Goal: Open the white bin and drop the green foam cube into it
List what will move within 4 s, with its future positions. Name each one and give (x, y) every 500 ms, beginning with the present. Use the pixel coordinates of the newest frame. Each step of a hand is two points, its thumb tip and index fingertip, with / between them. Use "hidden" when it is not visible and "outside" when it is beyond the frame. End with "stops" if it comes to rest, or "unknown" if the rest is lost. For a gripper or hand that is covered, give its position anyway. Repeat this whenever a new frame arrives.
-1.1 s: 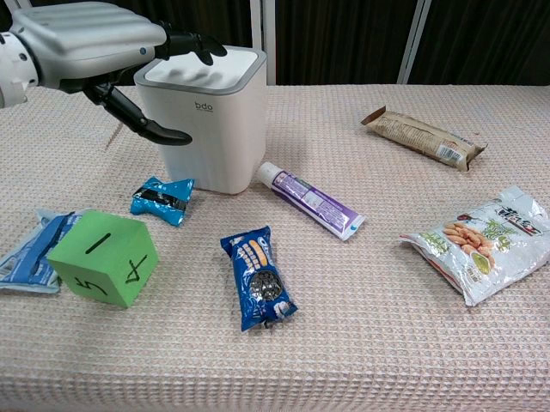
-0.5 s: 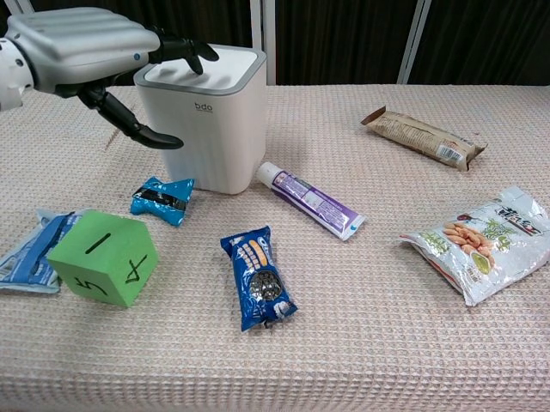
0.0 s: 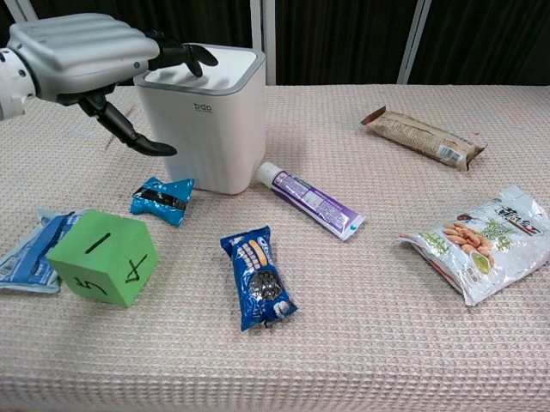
white bin lid: (201, 69) (219, 31) stops
green foam cube: (103, 257) (103, 257) (103, 257) (105, 255) (92, 185) (97, 57) (165, 6) (192, 28) hidden
five-fingered robot hand: (174, 152)/(200, 76) (121, 74)/(142, 0) (83, 230)/(128, 139) (84, 282)/(142, 196) (69, 216)/(117, 135) (80, 86)/(115, 14) (152, 16)/(185, 0) (180, 53)/(217, 0) (163, 57)/(211, 0)

